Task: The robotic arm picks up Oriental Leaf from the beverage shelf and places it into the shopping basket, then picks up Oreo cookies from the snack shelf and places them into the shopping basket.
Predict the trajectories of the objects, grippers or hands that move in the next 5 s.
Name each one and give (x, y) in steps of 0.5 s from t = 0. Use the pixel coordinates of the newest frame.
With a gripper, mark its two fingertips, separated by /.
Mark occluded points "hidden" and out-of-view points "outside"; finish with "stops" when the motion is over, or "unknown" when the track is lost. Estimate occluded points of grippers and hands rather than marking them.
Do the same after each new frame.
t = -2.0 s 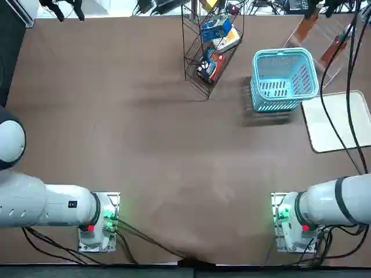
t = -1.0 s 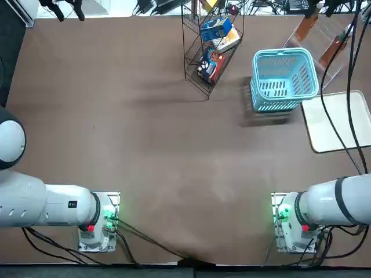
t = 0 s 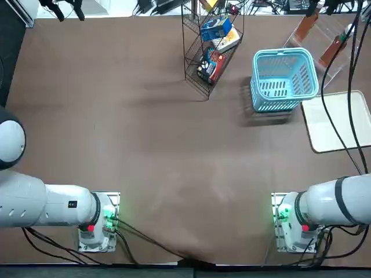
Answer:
right gripper: (308, 16)/(329, 14) (315, 16)/(336, 14) (333, 14)/(354, 12) (355, 10)/(370, 12) (358, 16)/(370, 18) (361, 13)/(370, 18) (356, 17)/(370, 24) (350, 28)/(364, 23) (345, 35)/(356, 22) (341, 39)/(350, 25) (339, 42)/(348, 28)

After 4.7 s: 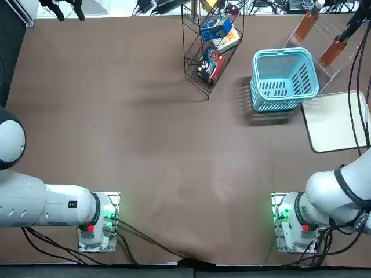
amber tea bottle with white cap: (336, 47) (336, 47) (336, 47) (336, 47) (336, 47) (339, 41) (348, 30) (348, 28) (331, 35) (313, 47) (300, 61)
right gripper: (340, 41)/(349, 26) (339, 43)/(347, 28) (338, 45)/(346, 31) (338, 45)/(345, 32) (338, 45)/(344, 33) (342, 38)/(347, 28) (353, 25)/(357, 16) (353, 18)/(358, 11) (334, 24)/(340, 19) (314, 38)/(321, 33) (300, 55)/(307, 51)

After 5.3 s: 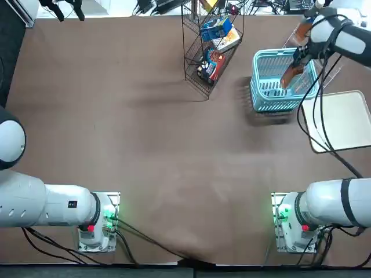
amber tea bottle with white cap: (293, 73) (289, 79) stops
right gripper: (293, 67)/(300, 64) (289, 74)/(296, 71) (286, 76)/(295, 74) (288, 69)/(303, 67) (300, 48)/(317, 46) (304, 33)/(322, 29) (294, 29)/(310, 23) (282, 26)/(293, 19) (273, 28)/(281, 19) (266, 31)/(272, 20) (256, 35)/(262, 21)

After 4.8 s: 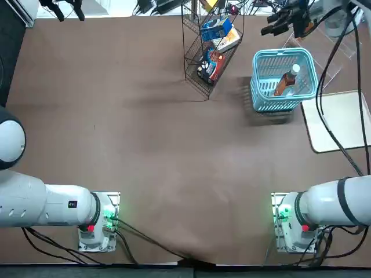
right gripper: (262, 33)/(268, 20) (250, 37)/(257, 23) (248, 38)/(255, 25) (240, 36)/(248, 23) (233, 34)/(241, 21) (227, 32)/(235, 19) (223, 31)/(231, 18) (219, 30)/(227, 17) (216, 30)/(225, 17) (216, 30)/(223, 18) (217, 29)/(222, 19)

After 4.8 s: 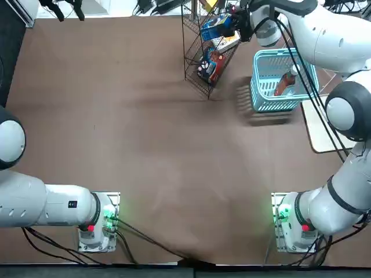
blue Oreo cookie box: (217, 28) (217, 26) (217, 25) (217, 23) (217, 17) (220, 13) (230, 10) (243, 12) (262, 14) (281, 22) (294, 25)
right gripper: (217, 30)/(222, 19) (217, 28)/(222, 18) (218, 27)/(223, 17) (218, 25)/(223, 15) (218, 20)/(223, 10) (221, 16)/(226, 5) (231, 14)/(235, 3) (245, 14)/(250, 3) (265, 16)/(269, 5) (284, 23)/(287, 12) (298, 21)/(300, 12)

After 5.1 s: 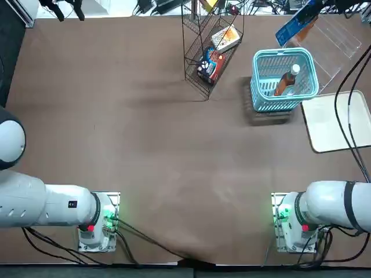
blue Oreo cookie box: (296, 25) (296, 34) (295, 42) (294, 50) (286, 61) (277, 73) (273, 78) (271, 81) stops
right gripper: (300, 21)/(301, 12) (297, 27)/(302, 21) (294, 34)/(303, 29) (291, 40)/(303, 38) (282, 52)/(294, 50) (274, 65)/(285, 63) (268, 71)/(282, 69) (264, 75)/(282, 73) (265, 70)/(282, 68) (271, 55)/(288, 53) (281, 42)/(299, 40)

